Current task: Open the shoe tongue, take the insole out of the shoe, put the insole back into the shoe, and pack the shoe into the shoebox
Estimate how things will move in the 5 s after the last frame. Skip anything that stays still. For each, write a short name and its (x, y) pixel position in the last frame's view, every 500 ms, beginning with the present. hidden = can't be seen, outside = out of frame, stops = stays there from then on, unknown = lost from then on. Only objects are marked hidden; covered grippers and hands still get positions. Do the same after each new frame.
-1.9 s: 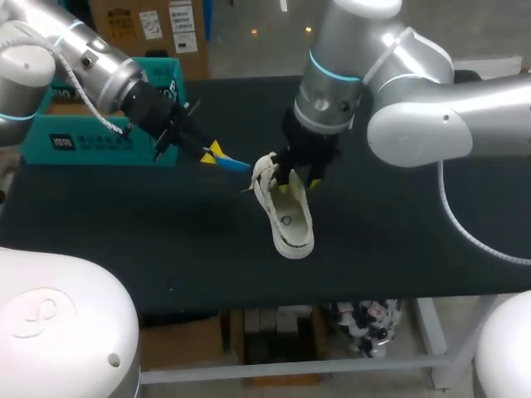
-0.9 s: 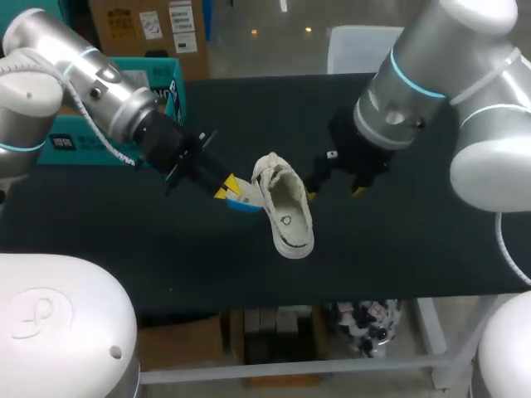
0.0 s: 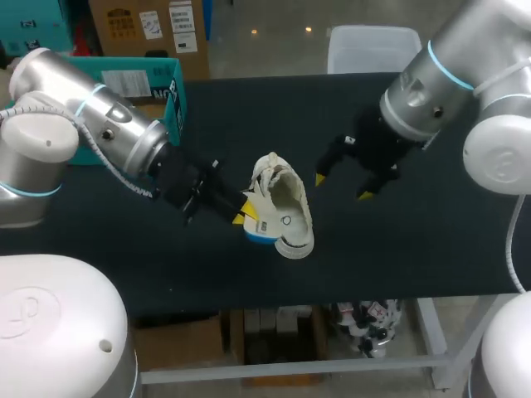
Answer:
white insole with blue underside: (261, 217) (273, 220) (277, 222) (281, 223) (285, 225) (286, 224) (286, 223) (287, 224) (289, 226) stops
robot's left gripper: (251, 215) (263, 219) (273, 221) (274, 223) (274, 226) (276, 226) (276, 224) (279, 224) (271, 219) stops
robot's right gripper: (343, 187) (341, 192) (324, 208) (318, 211) (311, 216) (304, 218) (302, 222) stops

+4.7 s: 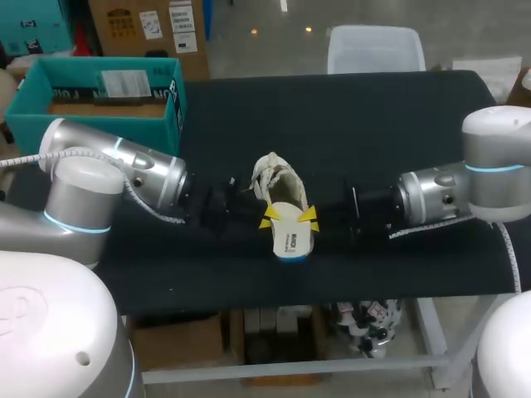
white insole with blue underside: (290, 231) (289, 227) (288, 224) (288, 222) (289, 222) (289, 222) (288, 216) (288, 211) (287, 211) (287, 210) (286, 207)
robot's right gripper: (305, 223) (303, 222) (302, 216) (303, 216) (305, 220) (303, 222) (301, 217) (300, 216) (303, 221) (301, 220) (300, 214)

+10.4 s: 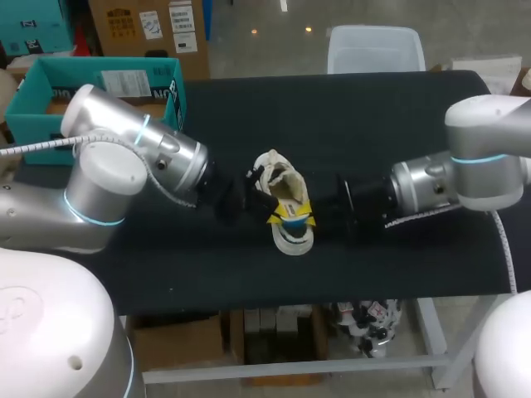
robot's left gripper: (282, 214) (282, 211) (282, 212) (280, 212) (268, 210) (241, 200) (225, 189) (244, 175) (244, 171) (240, 169) (238, 167)
robot's right gripper: (302, 218) (301, 214) (305, 221) (302, 220) (301, 223) (301, 228) (299, 229) (303, 229) (301, 229) (297, 225) (299, 218)

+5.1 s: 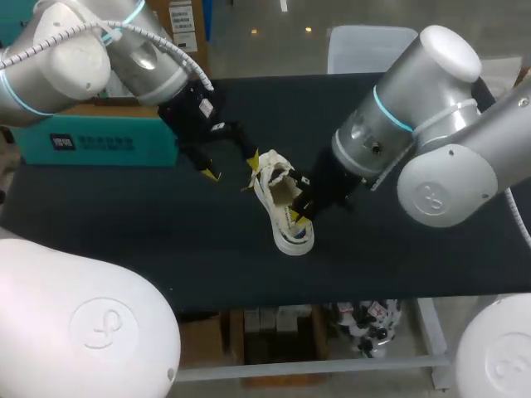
robot's left gripper: (234, 166) (218, 167) (221, 171) (222, 174) (221, 174) (240, 173) (256, 188) (259, 205) (261, 192) (271, 192) (271, 195)
robot's right gripper: (299, 219) (293, 225) (290, 226) (291, 220) (312, 198) (349, 175) (353, 166) (363, 154) (362, 149) stops

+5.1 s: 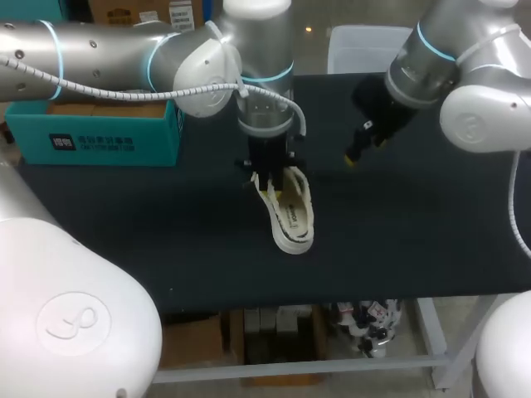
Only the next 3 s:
white and black sneaker: (285, 201) (267, 180) (249, 159) (236, 137) (226, 115) (169, 75) (119, 73)
white insole with blue underside: (287, 206) (268, 186) (248, 166) (234, 145) (222, 123) (165, 83) (115, 80)
robot's left gripper: (271, 191) (264, 168) (226, 136) (228, 135) (211, 100) (152, 57) (103, 51)
robot's right gripper: (366, 150) (361, 146) (361, 145) (361, 145) (361, 145) (360, 145) (350, 144)

